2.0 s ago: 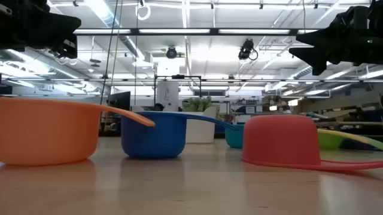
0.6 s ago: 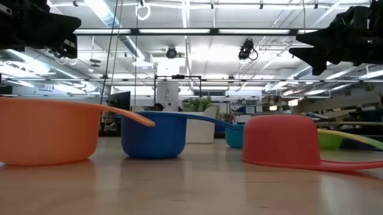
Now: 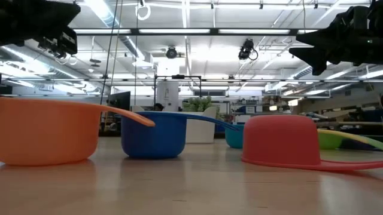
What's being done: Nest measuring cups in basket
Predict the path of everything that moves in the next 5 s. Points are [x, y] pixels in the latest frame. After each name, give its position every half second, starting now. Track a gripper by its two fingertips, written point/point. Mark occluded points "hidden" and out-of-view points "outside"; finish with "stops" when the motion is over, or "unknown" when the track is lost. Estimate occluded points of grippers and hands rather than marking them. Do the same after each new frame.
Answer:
robot's left gripper: [80, 7]/[79, 6] outside outside [87, 4]/[86, 3] [91, 9]/[91, 8] [108, 9]/outside outside outside outside [197, 0]/outside [193, 32]/[204, 8]
robot's right gripper: [295, 39]/[289, 50] [295, 38]/[289, 50] [297, 20]/[291, 39] [297, 23]/[291, 42] [298, 19]/[291, 38] [291, 9]/[285, 29] outside/[272, 4] outside outside outside outside

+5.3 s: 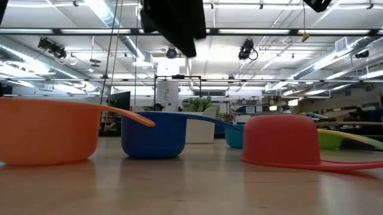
blue measuring cup: [159, 133] [159, 133] [159, 133] [169, 131] [162, 125] [157, 96] [121, 60] [60, 38] [61, 59] [58, 87] [48, 101]
robot's left gripper: [193, 62]/[202, 46] [177, 106]/[184, 103] [176, 124]/[183, 127] [179, 133]/[180, 133] [174, 122]/[175, 122] [172, 96]/[172, 96] [133, 31]/[133, 30] [73, 24]/[73, 24] [70, 51]/[70, 51] [66, 78]/[66, 79] [59, 106]/[58, 108]

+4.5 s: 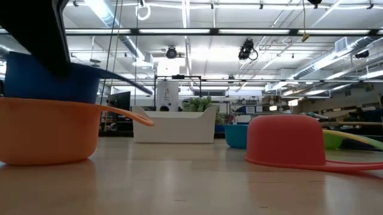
blue measuring cup: [58, 87] [48, 101] [39, 116] [33, 124] [33, 124] [34, 124] [64, 124] [100, 124] [133, 126] [149, 127] [151, 127]
orange measuring cup: [50, 130] [44, 130] [38, 130] [35, 130] [35, 130] [36, 130] [64, 130] [99, 130] [133, 130] [148, 131] [150, 131]
robot's left gripper: [66, 78]/[66, 79] [59, 106]/[58, 108] [57, 42]/[53, 36] [32, 47]/[31, 44] [44, 90]/[43, 80] [32, 123]/[29, 113] [59, 127]/[60, 120] [128, 125]/[131, 120] [149, 128]/[153, 124] [159, 122]/[163, 118] [185, 70]/[190, 62]

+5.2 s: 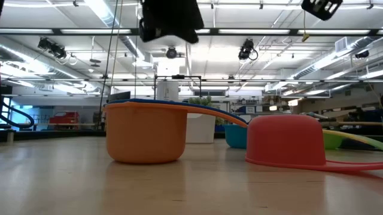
red measuring cup: [293, 145] [293, 145] [293, 145] [293, 145] [293, 145] [291, 145] [290, 145] [288, 144] [288, 136] [319, 98] [290, 53]
robot's left gripper: [196, 42]/[201, 29] outside outside outside outside outside outside outside outside outside outside
robot's right gripper: outside outside outside outside outside/[382, 99] outside outside/[371, 156] outside outside [374, 15]/[371, 16] outside

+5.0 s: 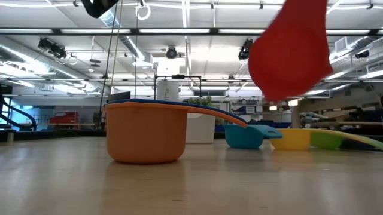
red measuring cup: [290, 53] [211, 10] [187, 13] [180, 11] [171, 12] [153, 22] [146, 45] [148, 63] [150, 77] [149, 95] [147, 114]
robot's left gripper: outside [163, 7]/outside [158, 26]/[156, 4] [161, 33]/[161, 20] [160, 28]/[160, 27] [127, 44]/[127, 43] [135, 63]/[135, 63] [140, 87]/[140, 86] [133, 89]/[134, 88] [134, 90]/[138, 80] [153, 76]/[155, 63]
robot's right gripper: outside outside outside outside outside outside/[256, 4] outside/[315, 21] outside/[321, 10] outside/[318, 5] outside/[314, 2] outside/[324, 7]

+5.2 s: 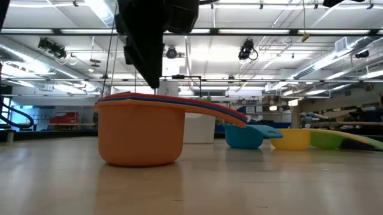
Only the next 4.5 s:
blue measuring cup: [146, 127] [146, 127] [146, 126] [152, 126] [189, 127] [200, 127] stops
orange measuring cup: [145, 131] [145, 131] [145, 131] [151, 131] [188, 131] [200, 131] stops
red measuring cup: [147, 121] [147, 121] [146, 121] [153, 121] [190, 122] [201, 122] stops
robot's left gripper: [155, 88]/[157, 78] [148, 110]/[146, 96] [148, 127]/[146, 118] [163, 145]/[160, 144] [206, 122]/[208, 120] [206, 106]/[208, 102] [214, 89]/[217, 80] [238, 72]/[240, 69] [231, 91]/[231, 88] [221, 94]/[218, 89]
robot's right gripper: outside/[329, 7] outside outside outside outside outside outside [328, 5]/[321, 32] [300, 17]/[302, 38] [299, 13]/[302, 33]

